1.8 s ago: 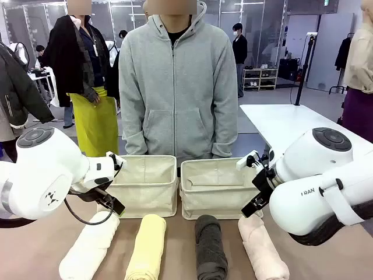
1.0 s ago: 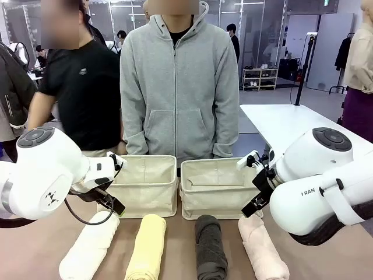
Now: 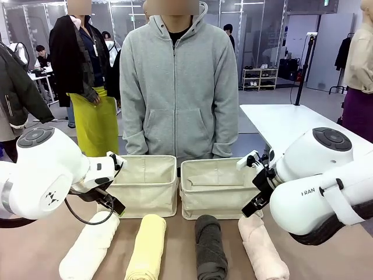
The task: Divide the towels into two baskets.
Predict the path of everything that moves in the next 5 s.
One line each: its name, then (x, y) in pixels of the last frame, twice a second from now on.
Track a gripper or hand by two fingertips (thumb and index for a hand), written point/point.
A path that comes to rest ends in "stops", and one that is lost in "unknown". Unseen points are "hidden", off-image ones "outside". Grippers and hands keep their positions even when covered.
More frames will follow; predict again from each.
robot's left gripper: (122, 213)/(104, 201) (123, 197)/(106, 191) (90, 164)/(86, 175) (22, 157)/(23, 177) outside outside outside outside outside (26, 161)/(16, 179) (58, 184)/(40, 193)
robot's right gripper: (266, 198)/(247, 213) (265, 185)/(246, 194) (276, 169)/(271, 158) (351, 166)/(353, 144) outside stops

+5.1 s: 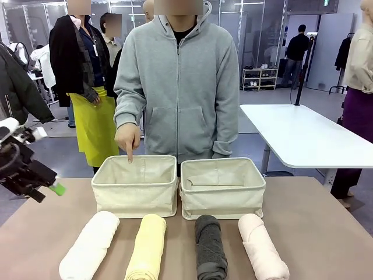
white rolled towel: (90, 246) (90, 246) (90, 246) (90, 246) (90, 246) (89, 247) (89, 246) (84, 235) (78, 224) (82, 210) (101, 190)
robot's left gripper: (61, 190)/(43, 197) (78, 216)/(59, 216) (91, 225)/(70, 224) (98, 234)/(73, 233) (104, 241)/(80, 240) (105, 248)/(87, 247) (103, 247)/(90, 246) (94, 223)/(81, 222) (88, 214)/(76, 214) (88, 210)/(76, 208) (112, 168)/(107, 160)

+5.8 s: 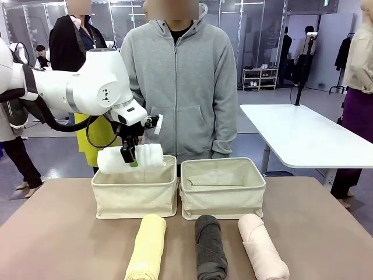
white rolled towel: (131, 159) (134, 165) (140, 180) (142, 189) stops
human hand: (140, 144)/(136, 159) outside outside outside outside outside outside outside outside outside (151, 135)/(150, 143)
robot's left gripper: (135, 166)/(137, 158) (137, 169)/(139, 162) (140, 179)/(144, 166) (141, 177)/(145, 163) (142, 178)/(146, 164) (142, 178)/(146, 165) (131, 164)/(134, 152) (90, 159)/(96, 156) (19, 182)/(29, 186) outside outside

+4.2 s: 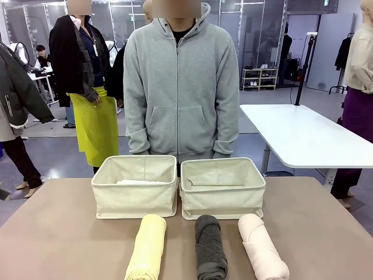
human hand: outside outside (151, 135)/(150, 143) (140, 143)/(133, 156) (145, 146)/(138, 161) (140, 145)/(135, 159) (139, 144)/(133, 159) (138, 144)/(133, 159) (140, 145)/(136, 159) (141, 147)/(136, 163) (140, 149)/(135, 166)
robot's left gripper: outside/(10, 197) outside outside outside outside outside outside (37, 201)/(36, 217) (85, 213)/(74, 228) (123, 221)/(106, 235) (142, 232)/(122, 245)

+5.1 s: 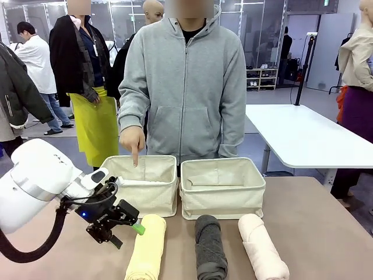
yellow rolled towel: (147, 249) (147, 249) (149, 250) (146, 243) (142, 237) (130, 227) (109, 216) (106, 215) (104, 204) (108, 182) (123, 175)
robot's left gripper: (144, 233)/(123, 246) (154, 239)/(132, 253) (156, 247)/(142, 254) (154, 248)/(146, 252) (149, 240)/(145, 242) (134, 223)/(129, 225) (106, 213)/(105, 210) (99, 213)/(101, 208) (97, 214)/(99, 209) (100, 170)/(103, 166) (124, 160)/(125, 156)

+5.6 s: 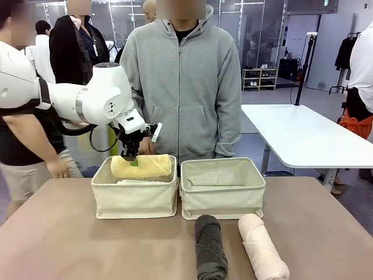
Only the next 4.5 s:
yellow rolled towel: (141, 166) (141, 170) (141, 175) (140, 178) stops
robot's left gripper: (136, 164)/(138, 161) (133, 168)/(140, 154) (133, 165)/(139, 151) (134, 167)/(140, 151) (134, 166)/(141, 151) (130, 160)/(135, 145) (88, 154)/(89, 145) (32, 177)/(31, 179) outside/(1, 225) outside/(3, 223)

